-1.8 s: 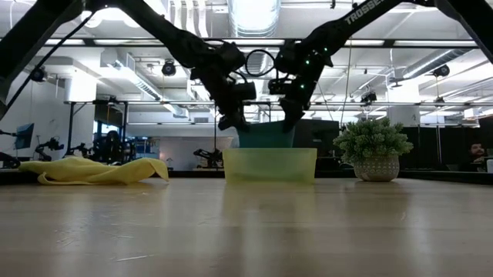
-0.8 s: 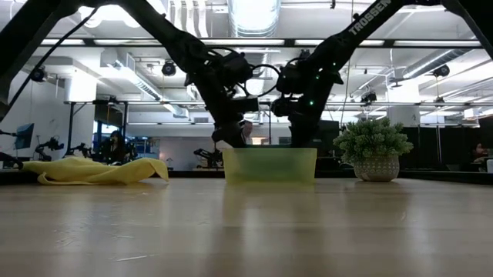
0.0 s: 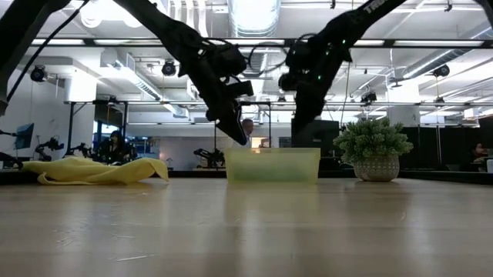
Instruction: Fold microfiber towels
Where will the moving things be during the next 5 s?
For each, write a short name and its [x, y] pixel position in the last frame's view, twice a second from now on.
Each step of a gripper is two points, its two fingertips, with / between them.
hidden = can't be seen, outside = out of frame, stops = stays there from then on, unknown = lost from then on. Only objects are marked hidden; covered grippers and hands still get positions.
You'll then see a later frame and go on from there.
yellow microfiber towel: [96, 171] [96, 171] [96, 171] [95, 171] [93, 171] [94, 171] [95, 171] [109, 142] [123, 112] [137, 83] [138, 80]
robot's left gripper: [244, 141]/[244, 142] [204, 119]/[202, 118] [152, 143]/[148, 140] [164, 158]/[159, 155] [153, 164]/[148, 158] [153, 171]/[149, 168] [152, 160]/[152, 160] [203, 75]/[203, 75] [189, 1]/[189, 1] outside outside
robot's right gripper: [292, 130]/[294, 132] [294, 82]/[295, 87] [299, 85]/[300, 90] [315, 102]/[315, 105] [322, 81]/[321, 84] [323, 79]/[323, 83] [323, 77]/[323, 80] outside/[275, 0] outside/[213, 4] outside outside

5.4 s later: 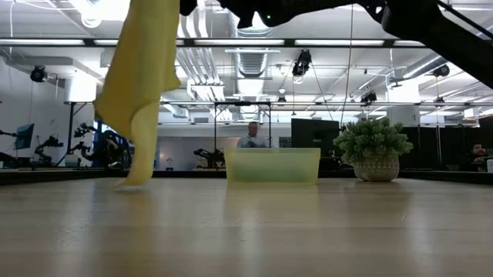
yellow microfiber towel: [139, 77] [160, 75] [151, 68] [143, 60] [159, 67] [175, 74] [212, 76] [263, 76] [280, 86] [274, 110] [279, 118]
robot's left gripper: outside outside outside outside outside outside outside outside [234, 36]/[234, 36] [211, 79]/[211, 79] [184, 76]/[184, 76]
robot's right gripper: outside outside outside [199, 22]/[193, 36] [192, 59]/[191, 65] [239, 42]/[239, 42] [293, 10]/[293, 10] [317, 4]/[317, 4] [312, 2]/[312, 2] [320, 53]/[320, 53] [359, 78]/[359, 78]

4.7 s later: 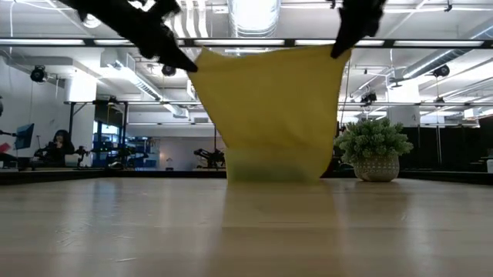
yellow microfiber towel: [271, 110] [285, 123] [330, 137] [336, 170] [329, 189] [324, 199] [324, 200] [317, 209] [316, 196] [322, 185] [326, 179]
robot's left gripper: [197, 71]/[197, 71] [199, 95]/[199, 95] [199, 133]/[199, 133] [158, 140]/[158, 140] [150, 154]/[140, 139] [162, 162]/[145, 108] [198, 165]/[206, 119] [190, 212]/[196, 172] [179, 160]/[179, 160] [136, 98]/[136, 98] [231, 155]/[231, 155]
robot's right gripper: [333, 59]/[333, 59] [387, 98]/[387, 98] outside outside outside outside outside outside outside outside outside

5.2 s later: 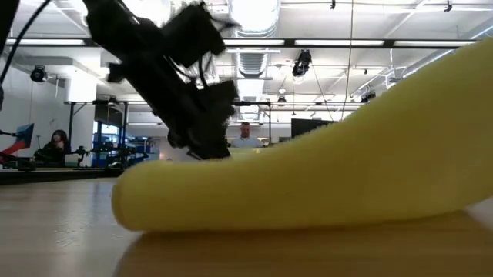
yellow microfiber towel: [327, 177] [327, 198] [327, 210] [327, 211] [327, 211] [327, 211] [326, 211] [325, 212] [326, 202] [340, 167] [348, 159]
robot's left gripper: [235, 173]/[235, 173] [226, 161]/[226, 161] [198, 64]/[197, 59] [184, 126]/[171, 37] [196, 169]/[206, 74] [196, 196]/[213, 115] [243, 222]/[275, 135] [219, 255]/[253, 175] [222, 202]/[222, 201] [227, 91]/[227, 91] [236, 79]/[236, 79]

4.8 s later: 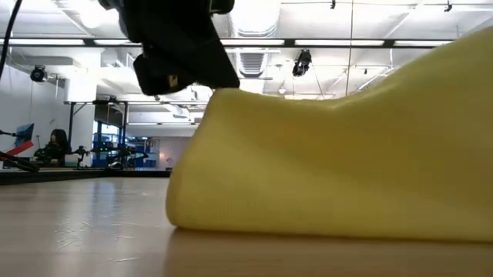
yellow microfiber towel: [347, 162] [350, 155] [347, 163] [344, 171] [343, 178] [343, 186] [343, 189] [342, 190] [341, 191] [316, 206] [314, 214]
robot's left gripper: [237, 86]/[237, 86] [242, 92]/[242, 92] [235, 111]/[235, 111] [229, 134]/[229, 134] [232, 136]/[232, 136] [224, 150]/[227, 150] [247, 132]/[251, 127] [226, 178]/[226, 178] [204, 192]/[204, 191] [157, 228]/[157, 227] [264, 119]/[264, 119]
robot's right gripper: outside [462, 98]/[462, 98] [402, 118]/[402, 118] [399, 141]/[399, 141] [392, 152]/[392, 152] [381, 161]/[381, 162] [379, 132]/[374, 141] [414, 137]/[407, 150] [436, 152]/[430, 164] [427, 127]/[420, 142] [435, 54]/[424, 79]

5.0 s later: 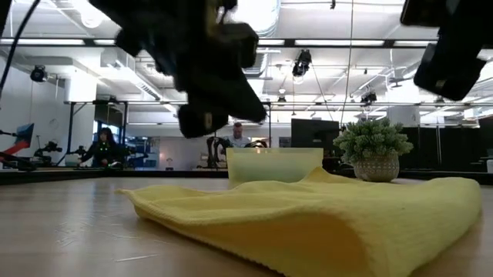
yellow microfiber towel: [314, 214] [314, 214] [289, 205] [278, 201] [273, 199] [273, 199] [273, 199] [274, 199] [277, 201] stops
robot's left gripper: [264, 119]/[264, 119] [350, 159]/[350, 159] [289, 189]/[289, 189] [249, 138]/[249, 138] [168, 98]/[168, 98] [106, 123]/[102, 123] [148, 159]/[93, 172] [174, 175]/[118, 191] [164, 229]/[128, 241] [144, 240]/[142, 241] [148, 240]/[147, 240]
robot's right gripper: [435, 54]/[424, 79] outside/[444, 10] outside/[452, 15] [447, 16]/[437, 45] [406, 42]/[391, 64] [427, 170]/[375, 145] [390, 145]/[348, 127] [373, 134]/[340, 120] [378, 147]/[342, 128] [447, 203]/[374, 169] [421, 226]/[394, 210]

